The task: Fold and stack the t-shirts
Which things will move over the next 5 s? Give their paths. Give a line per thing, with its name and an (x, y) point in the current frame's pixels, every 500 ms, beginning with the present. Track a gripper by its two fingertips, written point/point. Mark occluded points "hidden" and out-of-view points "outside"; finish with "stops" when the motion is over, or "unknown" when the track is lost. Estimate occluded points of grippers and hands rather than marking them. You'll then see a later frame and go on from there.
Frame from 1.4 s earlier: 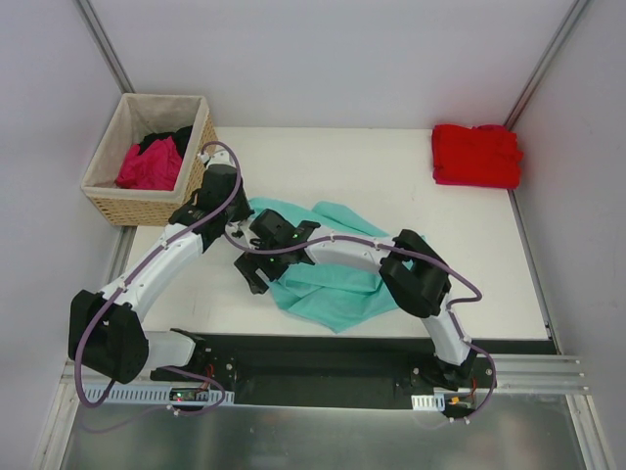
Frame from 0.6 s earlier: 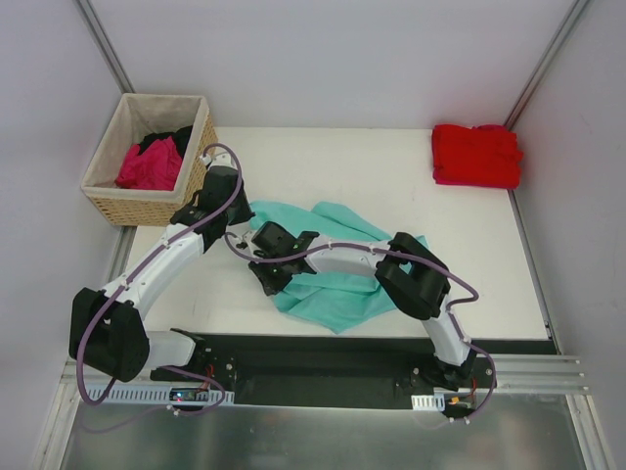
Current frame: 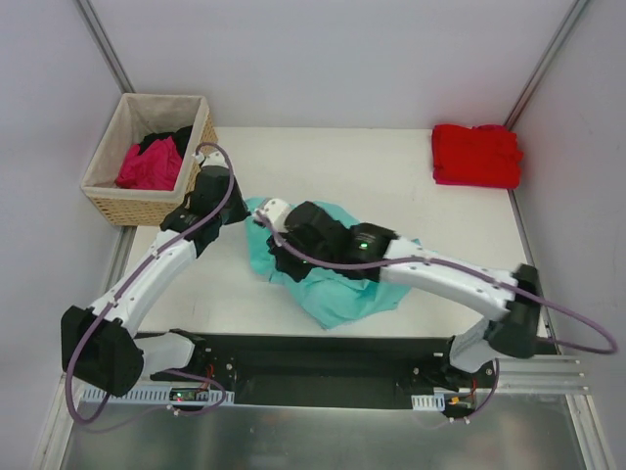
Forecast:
teal t-shirt: (329, 260) (331, 258) (333, 256) (335, 257) (335, 276) (347, 279) (363, 253) (344, 247) (335, 240) (331, 235) (329, 235)
robot's left gripper: (244, 205)/(245, 205) (206, 176)/(207, 175) (151, 164)/(152, 164) (153, 147)/(154, 147) (79, 200)/(80, 202) (109, 159)/(110, 160) (186, 149)/(187, 149) (217, 181)/(218, 181) (227, 171)/(228, 170) (226, 152)/(250, 143) (222, 139)/(252, 129)
robot's right gripper: (278, 266)/(278, 266) (386, 231)/(386, 231) (451, 210)/(451, 210) (505, 181)/(505, 181) (551, 226)/(551, 226) outside (517, 147)/(517, 147) (448, 142)/(448, 142) (414, 137)/(414, 137) (390, 128)/(417, 128) (380, 133)/(411, 133)

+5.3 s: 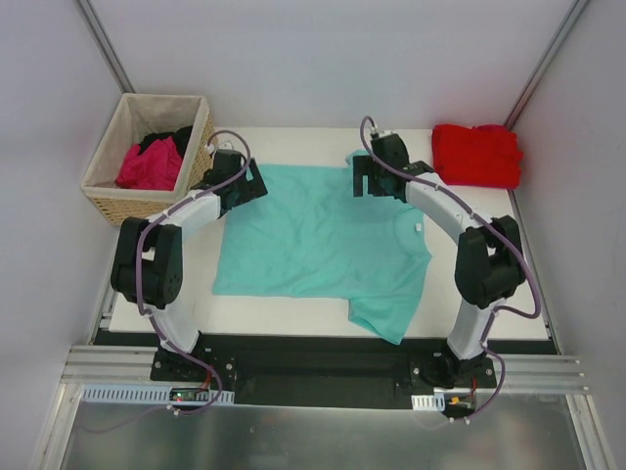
teal t-shirt: (329, 235) (329, 235) (329, 235) (329, 227) (327, 213) (332, 206) stops
robot's left gripper: (234, 200)/(263, 190) (226, 249)/(256, 238) (231, 250)/(262, 239) (236, 239)/(266, 229) (233, 226)/(262, 214) (234, 208)/(263, 196) (222, 244)/(252, 232) (221, 268)/(250, 253) (222, 265)/(244, 248) (230, 259)/(231, 259) (230, 257)/(230, 256)
robot's right gripper: (359, 190)/(390, 188) (369, 237)/(401, 237) (367, 248)/(398, 248) (365, 242)/(395, 244) (362, 224)/(392, 227) (372, 211)/(402, 216) (375, 227)/(409, 228) (398, 246)/(434, 248) (399, 247)/(435, 248) (398, 249)/(435, 250) (396, 254)/(432, 255)

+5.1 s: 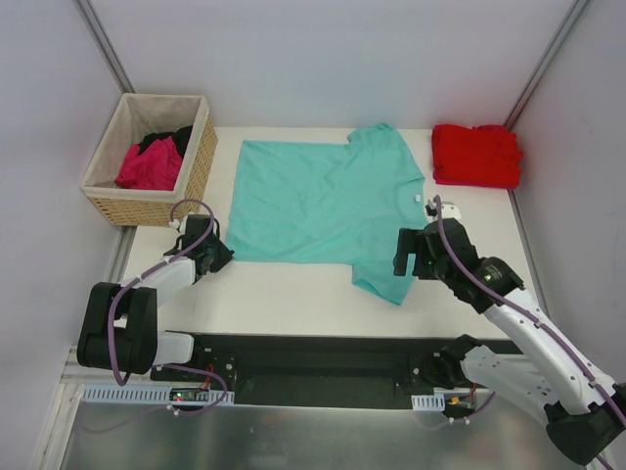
teal t-shirt: (333, 206) (333, 206) (333, 206) (333, 206) (333, 206) (333, 206) (333, 205) (334, 203) (333, 195) (331, 189) (328, 186)
robot's left gripper: (230, 257)/(230, 256) (230, 256)/(231, 256) (231, 257)/(232, 257) (231, 257)/(231, 257) (231, 257)/(231, 257) (230, 257)/(231, 257) (230, 257)/(230, 257) (228, 246)/(229, 246) (226, 224)/(227, 224) (228, 210)/(228, 210) (229, 193)/(230, 193)
robot's right gripper: (396, 261)/(431, 262) (388, 292)/(419, 298) (388, 291)/(414, 301) (394, 290)/(407, 296) (391, 292)/(401, 297) (389, 297)/(397, 301) (393, 300)/(393, 300) (404, 271)/(404, 271) (422, 243)/(422, 243) (421, 219)/(421, 219) (413, 201)/(413, 201)

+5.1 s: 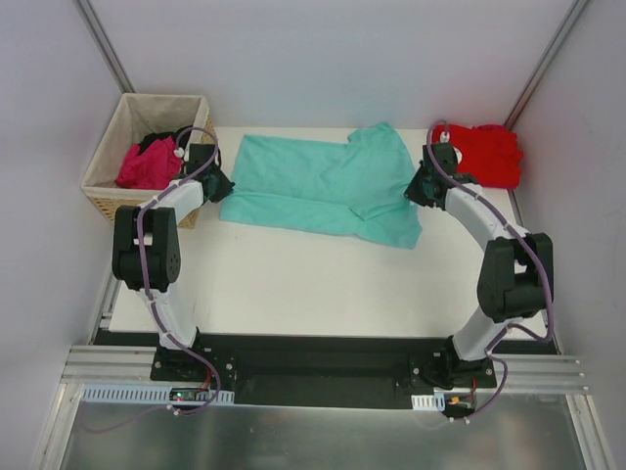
teal t-shirt: (327, 185) (326, 182) (326, 181) (326, 181) (326, 181) (326, 181) (326, 181) (328, 183) (335, 188) (331, 200) (321, 212)
robot's left gripper: (230, 191)/(231, 191) (226, 184)/(242, 173) (224, 188)/(248, 171) (244, 211)/(270, 197) (249, 209)/(274, 195) (255, 197)/(278, 183) (253, 187)/(277, 173) (250, 206)/(273, 192) (263, 216)/(288, 204) (261, 244)/(287, 232) (255, 265)/(281, 254)
robot's right gripper: (410, 196)/(410, 196) (396, 178)/(403, 182) (379, 166)/(408, 178) (376, 212)/(406, 222) (377, 206)/(406, 216) (374, 209)/(403, 219) (374, 209)/(403, 219) (375, 209)/(404, 219) (375, 207)/(405, 217) (382, 217)/(412, 227) (377, 230)/(407, 239)

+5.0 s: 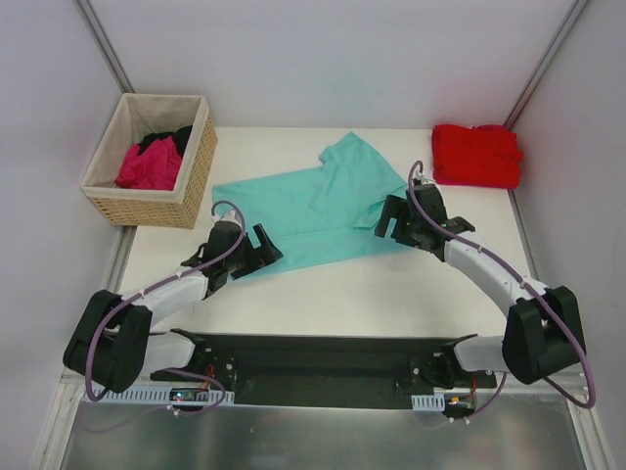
teal t-shirt: (321, 212) (322, 212) (322, 212) (322, 212) (322, 212) (322, 212) (322, 212) (322, 212) (328, 221) (336, 231) (343, 240)
robot's left gripper: (255, 265)/(281, 254) (256, 255)/(282, 244) (255, 254)/(282, 244) (256, 255)/(283, 246) (256, 256)/(283, 246) (255, 250)/(282, 241) (251, 251)/(279, 241) (250, 253)/(278, 243) (249, 252)/(277, 242) (245, 263)/(272, 253) (240, 272)/(267, 262)
robot's right gripper: (377, 230)/(407, 239) (353, 222)/(382, 230) (343, 215)/(370, 224) (331, 202)/(357, 210) (327, 191)/(354, 196) (381, 201)/(412, 209) (382, 215)/(412, 223) (381, 227)/(408, 238) (387, 241)/(413, 255) (396, 270)/(423, 285) (398, 287)/(428, 300)

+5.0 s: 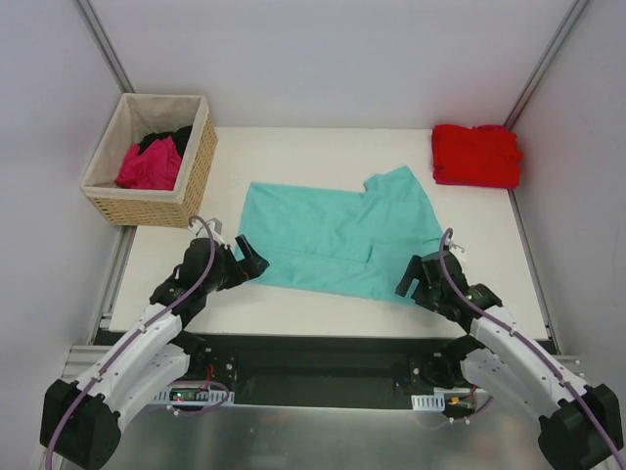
teal t-shirt: (343, 241) (343, 241) (343, 241) (341, 242) (335, 247) (336, 258) (339, 270) stops
robot's left gripper: (240, 273)/(267, 263) (244, 261)/(273, 251) (250, 261)/(278, 252) (249, 265)/(276, 255) (241, 280)/(267, 270) (239, 288)/(265, 276) (238, 294)/(263, 281) (236, 294)/(262, 281) (242, 223)/(273, 213) (237, 218)/(267, 205) (233, 208)/(258, 195)
robot's right gripper: (399, 287)/(429, 301) (398, 263)/(431, 274) (388, 256)/(419, 265) (383, 261)/(413, 270) (373, 264)/(403, 271) (368, 281)/(399, 287) (381, 297)/(413, 305) (379, 286)/(413, 292) (376, 219)/(407, 228) (390, 194)/(419, 204) (389, 195)/(416, 206)

